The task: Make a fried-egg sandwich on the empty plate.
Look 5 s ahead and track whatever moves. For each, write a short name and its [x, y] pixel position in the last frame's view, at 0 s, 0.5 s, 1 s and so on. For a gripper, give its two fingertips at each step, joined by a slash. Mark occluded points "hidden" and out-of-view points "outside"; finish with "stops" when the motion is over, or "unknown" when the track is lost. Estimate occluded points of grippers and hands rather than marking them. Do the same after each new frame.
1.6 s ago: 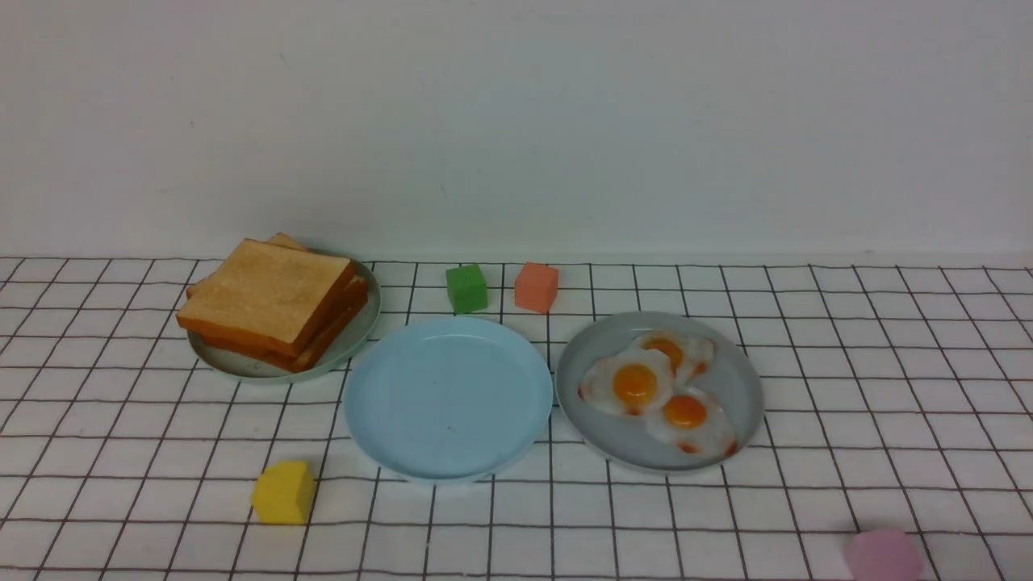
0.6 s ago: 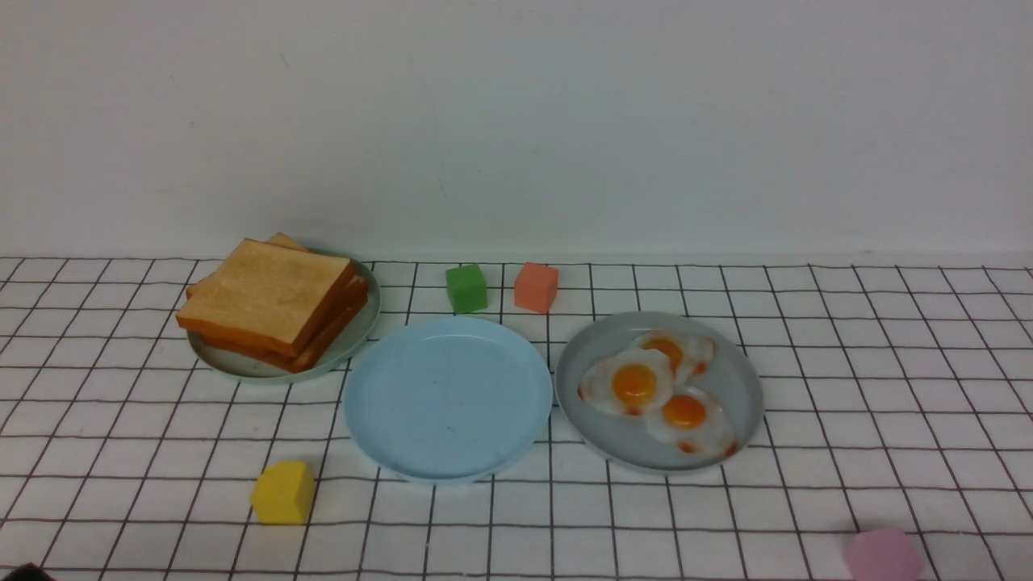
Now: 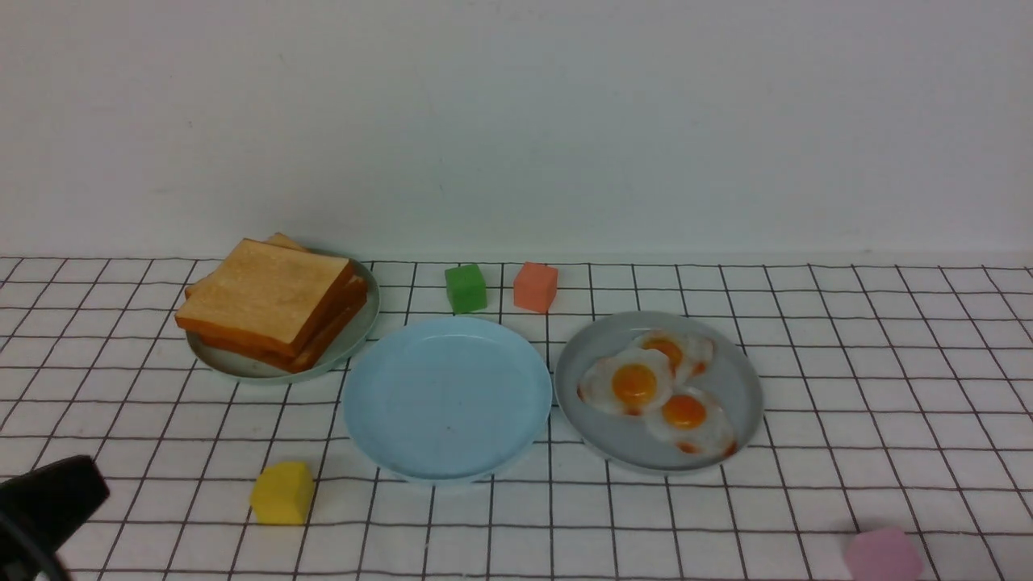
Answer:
toast slice: [266, 295] [266, 295] [266, 295] [266, 295] [266, 295] [263, 285] [265, 255] [331, 306] [397, 357] [450, 397] [450, 397]
robot's left gripper: [82, 480]/[84, 480] [185, 419]/[185, 419] [314, 313]/[314, 313] [301, 290]/[325, 296] [294, 302]/[339, 320] [304, 301]/[316, 305] [356, 242]/[365, 246] [481, 366]/[489, 371] [466, 363]/[507, 391] [487, 215]/[487, 215] [151, 496]/[151, 496]
robot's right gripper: outside outside outside outside outside outside outside outside outside [932, 446]/[942, 443] [713, 378]/[746, 377]

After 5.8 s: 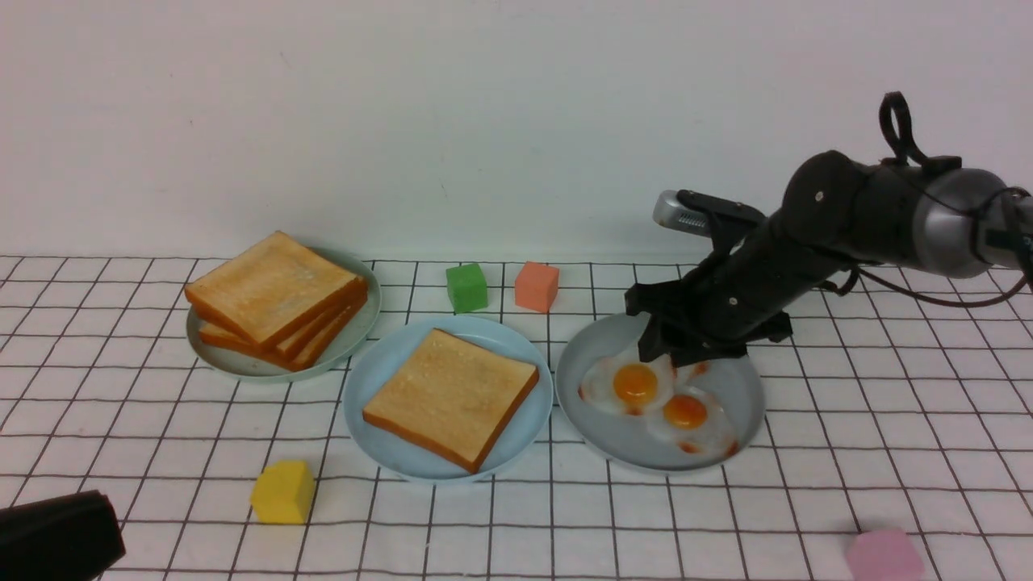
fried egg: [626, 382] [623, 381] [620, 380] [616, 377] stops
robot's left gripper: [110, 522]/[110, 522] [117, 543]/[117, 543] [118, 546]/[118, 546] [118, 546]/[119, 546] [118, 549]/[119, 550] [114, 544]/[114, 545] [109, 544]/[111, 546] [101, 531]/[104, 534] stops
robot's right gripper: [643, 352]/[673, 356] [644, 349]/[679, 355] [638, 364]/[678, 371] [650, 367]/[663, 369] [671, 344]/[671, 344] [650, 379]/[652, 378] [626, 389]/[661, 343] [621, 397]/[655, 343] [619, 405]/[651, 355] [649, 397]/[652, 391] [658, 344]/[674, 342]

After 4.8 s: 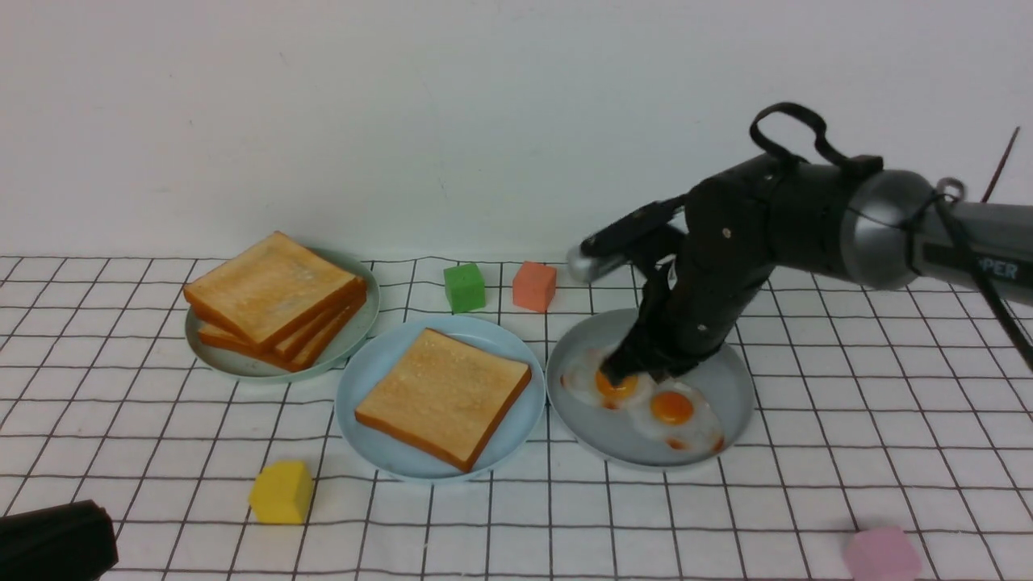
fried egg: [607, 376] [609, 376] [606, 376] [614, 370] [582, 335] [517, 321] [434, 361] [439, 373] [444, 385] [449, 397] [449, 397]
robot's left gripper: [100, 529]/[105, 535] [99, 528]/[106, 536] [119, 552]/[126, 559] [120, 536]/[128, 545] [119, 535]/[128, 545] [68, 465]/[79, 472] [35, 427]/[47, 432] [29, 441]/[43, 446] [178, 486]/[185, 487] [307, 357]/[307, 357] [262, 304]/[272, 306]
robot's right gripper: [657, 370]/[658, 369] [617, 344]/[674, 345] [617, 360]/[663, 361] [637, 353]/[654, 352] [655, 283]/[665, 282] [483, 300]/[492, 301] [466, 332]/[475, 336] [463, 374]/[498, 387] [700, 285]/[723, 281] [922, 360]/[925, 360] [936, 363]/[938, 362]

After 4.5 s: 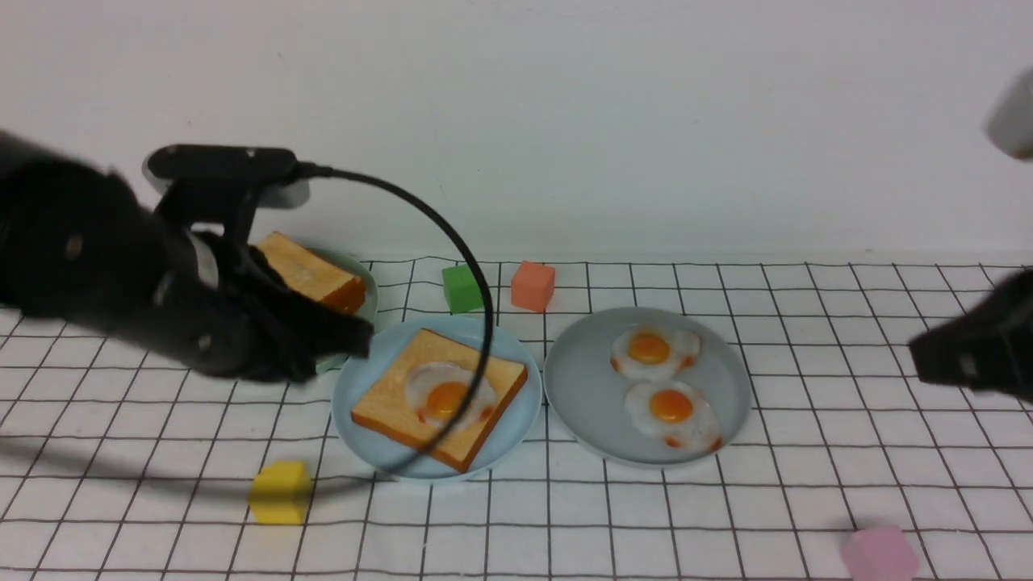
toast slice: [276, 292] [276, 292] [275, 291] [269, 287] [340, 304] [440, 336] [448, 366] stops
robot's left gripper: [307, 357]/[307, 357] [262, 304]/[272, 306] [266, 308]/[304, 331] [280, 322]/[288, 328] [290, 258]/[291, 259] [466, 361]/[467, 362] [465, 390]/[466, 391] [453, 389]/[477, 405] [465, 279]/[480, 284] [215, 375]/[215, 375] [117, 540]/[117, 540]
robot's right gripper: [922, 360]/[925, 360] [936, 363]/[938, 362] [931, 377]/[934, 376] [920, 439]/[924, 438] [937, 429]/[941, 428] [1021, 437]/[1025, 434] outside outside outside outside outside

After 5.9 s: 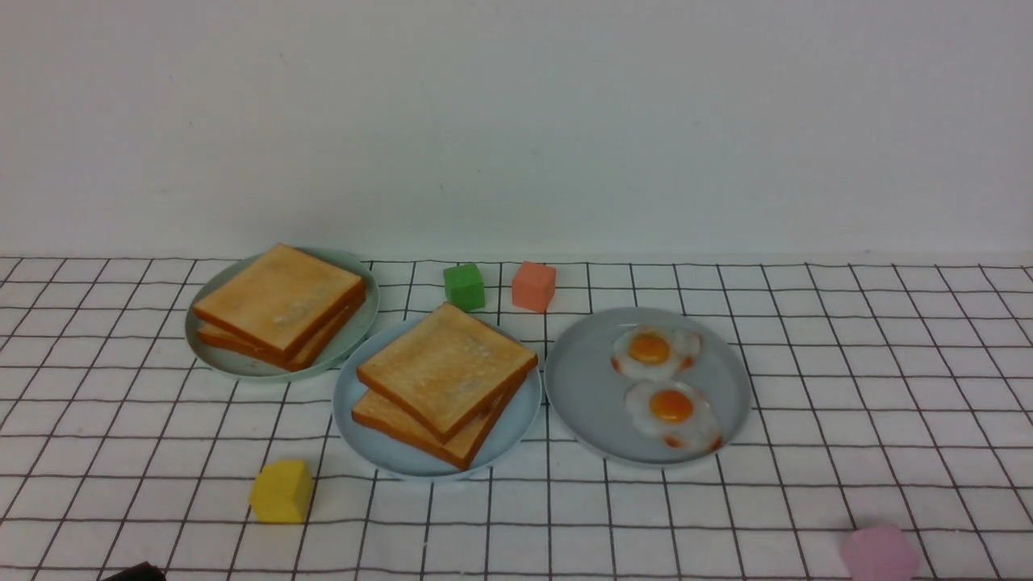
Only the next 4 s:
robot's left gripper: outside outside outside outside [7, 540]/[7, 540] outside stops

